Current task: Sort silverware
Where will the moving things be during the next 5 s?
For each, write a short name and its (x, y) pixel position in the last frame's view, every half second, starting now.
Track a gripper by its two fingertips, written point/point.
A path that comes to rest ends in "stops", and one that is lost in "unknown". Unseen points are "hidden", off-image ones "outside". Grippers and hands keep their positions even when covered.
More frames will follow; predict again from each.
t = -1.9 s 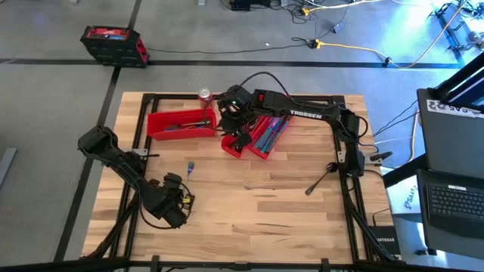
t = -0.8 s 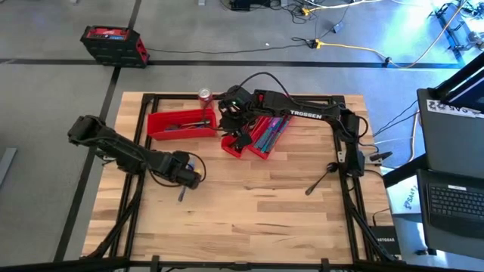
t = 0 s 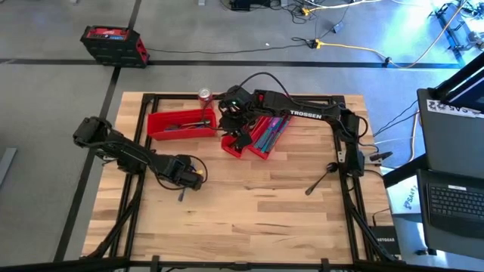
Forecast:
blue fork: (186, 181) (186, 181) (185, 181) (188, 177) (187, 151) (185, 124) (182, 111) (186, 115) (184, 122) (183, 126) (184, 126)
robot's left gripper: (183, 178)/(190, 180) (184, 179)/(189, 180) (187, 180)/(187, 180) (193, 180)/(193, 180) (192, 153)/(192, 153) (182, 112)/(182, 112) (183, 110)/(183, 110) (187, 114)/(187, 114) (187, 121)/(187, 121) (187, 123)/(187, 124) (188, 107)/(190, 115)
robot's right gripper: (222, 135)/(219, 128) (222, 135)/(219, 128) (222, 135)/(218, 128) (223, 134)/(220, 127) (223, 134)/(220, 127) (223, 135)/(220, 128) (223, 133)/(221, 126) (225, 132)/(222, 125) (227, 130)/(224, 123) (232, 129)/(230, 122) (251, 128)/(250, 122)

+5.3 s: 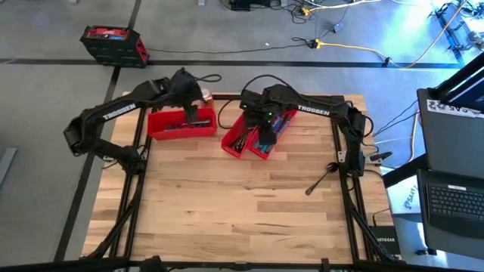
black spoon: (321, 178) (321, 178) (321, 178) (321, 178) (321, 178) (321, 178) (321, 178) (321, 178) (321, 178) (314, 175) (291, 172)
robot's left gripper: (194, 96)/(197, 105) (227, 127)/(225, 138) (224, 161)/(220, 169) (232, 170)/(229, 179) (232, 175)/(230, 184) (232, 174)/(230, 183) (231, 174)/(229, 183) (230, 173)/(228, 182) (230, 168)/(229, 178) stops
robot's right gripper: (260, 131)/(260, 126) (281, 138)/(283, 133) (306, 168)/(308, 164) (325, 175)/(321, 170) (326, 175)/(319, 166) (328, 180)/(320, 171) (332, 180)/(325, 171) (330, 178)/(326, 173) (328, 175)/(328, 175) (320, 176)/(320, 176) (304, 176)/(304, 176)

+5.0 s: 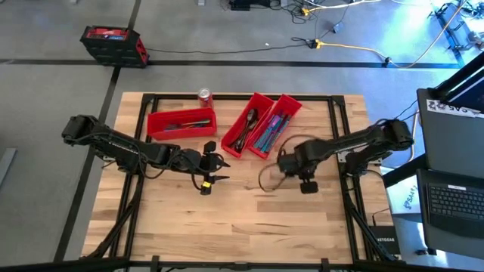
black spoon: (291, 172) hidden hidden (267, 155) (266, 155) (266, 155) (264, 157) (262, 157) stops
robot's left gripper: (230, 167)/(230, 176) (233, 162)/(233, 171) (239, 157)/(239, 168) (250, 157)/(250, 170) (254, 151)/(255, 164) (254, 153)/(255, 164) (254, 156)/(254, 164) (254, 157)/(254, 164) (253, 157)/(254, 162) stops
robot's right gripper: (304, 176)/(304, 176) (276, 168)/(276, 168) (268, 163)/(268, 163) (261, 163)/(261, 163) (263, 164)/(263, 164) (263, 164)/(263, 164) (263, 164)/(263, 164) (265, 162)/(265, 162) stops

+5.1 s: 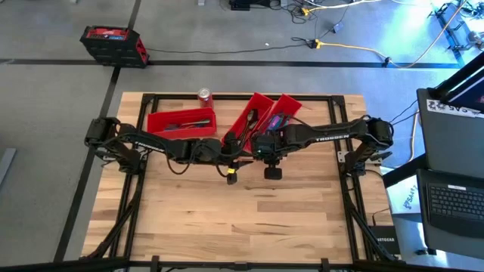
black spoon: (259, 157) (259, 157) (259, 157) (259, 157) (259, 157) (260, 158) (260, 158) (260, 155) (257, 140) (250, 127) (244, 124)
robot's left gripper: (253, 155)/(253, 160) (252, 156)/(252, 161) (252, 157)/(252, 159) (252, 157)/(252, 158) (252, 158)/(252, 158) (252, 158)/(252, 158) (252, 158)/(252, 158) (253, 157)/(253, 157) (250, 143)/(250, 143) (245, 124)/(245, 124) (240, 118)/(240, 118)
robot's right gripper: (265, 160)/(265, 160) (265, 160)/(265, 160) (265, 159)/(265, 159) (266, 160)/(266, 160) (263, 159)/(262, 155) (264, 152)/(264, 144) (274, 149)/(273, 141) (295, 145)/(296, 136) (313, 148)/(316, 141) (318, 158)/(321, 151) (318, 160)/(321, 154)

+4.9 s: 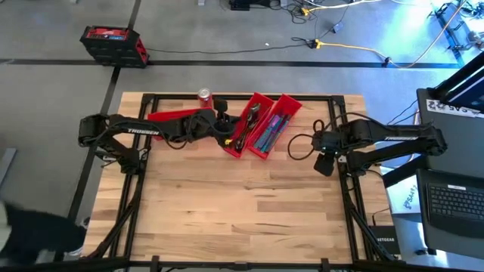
robot's left gripper: (240, 118)/(240, 118) (240, 125)/(240, 125) (242, 131)/(242, 131) (242, 130)/(242, 134) (235, 136)/(235, 146) (242, 143)/(240, 153) (242, 129)/(240, 139) (241, 131)/(241, 139) (244, 135)/(244, 140) (246, 134)/(247, 137) (247, 134)/(247, 137)
robot's right gripper: (319, 160)/(322, 153) (315, 161)/(318, 154) (315, 160)/(318, 154) (315, 160)/(318, 153) (312, 159)/(315, 152) (312, 158)/(315, 151) (292, 143)/(296, 137) (272, 149)/(275, 143) (268, 143)/(269, 143) (266, 144)/(266, 144) (271, 146)/(271, 146)

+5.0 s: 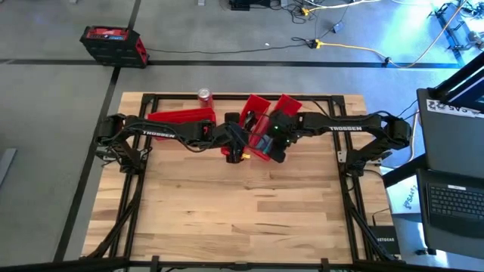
black spoon: (242, 131) (242, 131) (242, 131) (242, 131) (242, 131) (242, 131) (244, 131) (253, 134) stops
red tray with knives: (276, 128) (283, 132) (287, 134) (289, 134) stops
robot's left gripper: (247, 134)/(247, 137) (247, 134)/(247, 137) (246, 134)/(247, 137) (246, 133)/(246, 136) (235, 123)/(235, 126) (227, 118)/(227, 120) (230, 128)/(230, 130) (242, 138)/(242, 140) (238, 133)/(239, 136) (239, 135)/(239, 138) (230, 141)/(231, 144)
robot's right gripper: (271, 146)/(271, 146) (284, 153)/(284, 153) (293, 163)/(293, 163) (300, 164)/(300, 164) (288, 166)/(288, 166) (280, 155)/(280, 155) (281, 147)/(281, 147) (292, 126)/(292, 126) (275, 126)/(276, 122) (264, 121)/(270, 112) (256, 125)/(262, 117)

